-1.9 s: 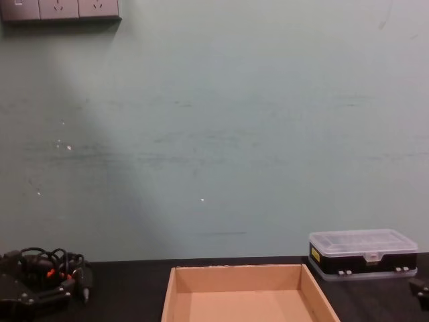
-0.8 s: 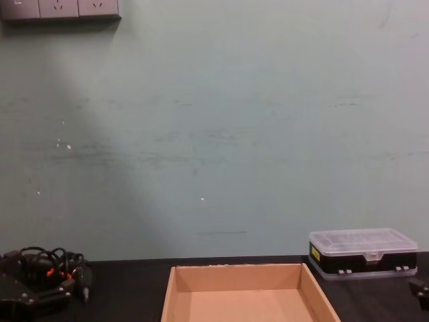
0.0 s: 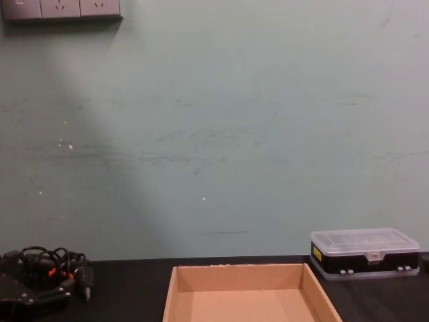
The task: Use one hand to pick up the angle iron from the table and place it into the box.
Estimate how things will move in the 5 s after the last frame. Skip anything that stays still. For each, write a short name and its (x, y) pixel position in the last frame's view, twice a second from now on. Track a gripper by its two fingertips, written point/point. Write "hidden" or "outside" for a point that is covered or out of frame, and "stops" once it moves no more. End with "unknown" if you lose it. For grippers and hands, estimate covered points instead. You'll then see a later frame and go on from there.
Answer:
silver angle iron: hidden hidden hidden hidden hidden hidden hidden hidden hidden (343, 257) (280, 243)
robot's right gripper: (428, 265)/outside outside outside outside outside outside outside outside outside (332, 256)/(339, 241) (263, 235)/(276, 224)

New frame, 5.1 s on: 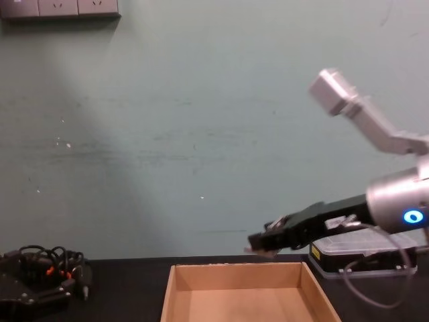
silver angle iron: (267, 240) (249, 276) (253, 309) stops
robot's right gripper: (255, 243)/(268, 232) (235, 280)/(249, 269) (230, 282)/(253, 263) (230, 277)/(260, 253) (274, 274)/(304, 245) outside/(350, 296) outside outside outside outside outside

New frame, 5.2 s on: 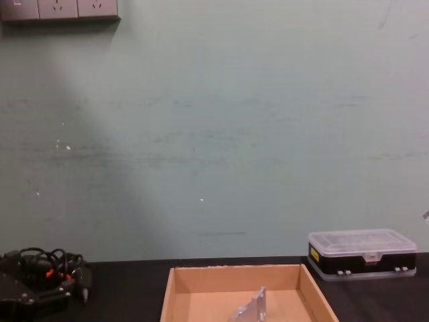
silver angle iron: hidden hidden hidden hidden hidden hidden hidden (302, 313) (297, 279) (294, 260) (295, 269)
robot's right gripper: outside outside outside outside outside outside outside (308, 320)/(308, 315) (296, 264)/(298, 261) (290, 252)/(292, 249) (290, 260)/(291, 258)

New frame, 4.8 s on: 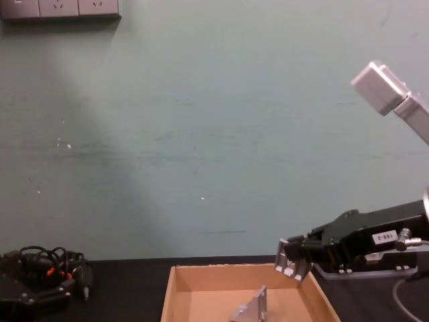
silver angle iron: (294, 260) (292, 282) (286, 301) (284, 311) (284, 315) (282, 318) stops
robot's right gripper: (289, 252)/(291, 249) (287, 275)/(289, 273) (279, 294)/(281, 291) (278, 308)/(279, 304) (278, 307)/(280, 304) (272, 315)/(280, 298) outside/(285, 290) outside/(287, 288) (262, 304)/(285, 267) (256, 309)/(279, 268) outside/(277, 311)

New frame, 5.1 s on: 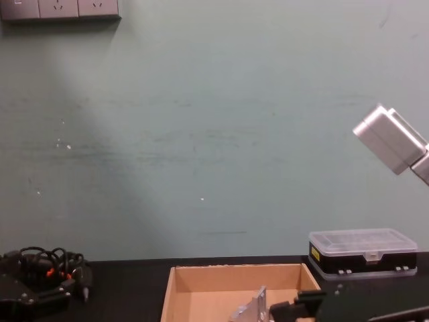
robot's right gripper: outside/(275, 317) outside outside outside outside outside outside outside outside outside outside

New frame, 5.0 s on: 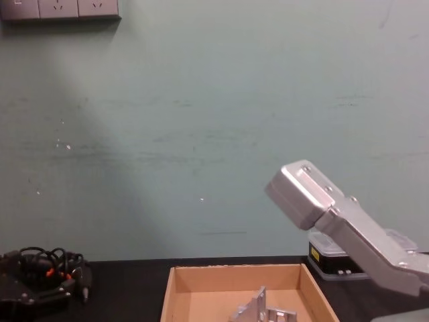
silver angle iron: hidden hidden (239, 285) (239, 277) (235, 262) (229, 264) (226, 279) (225, 292) (226, 313) (229, 318) (231, 318)
robot's right gripper: outside outside (222, 301)/(243, 283) (228, 279)/(248, 265) (222, 261)/(241, 247) (219, 266)/(237, 253) (217, 283)/(234, 270) (214, 293)/(232, 280) (214, 296)/(233, 282) (206, 302)/(241, 275) (203, 296)/(241, 267)

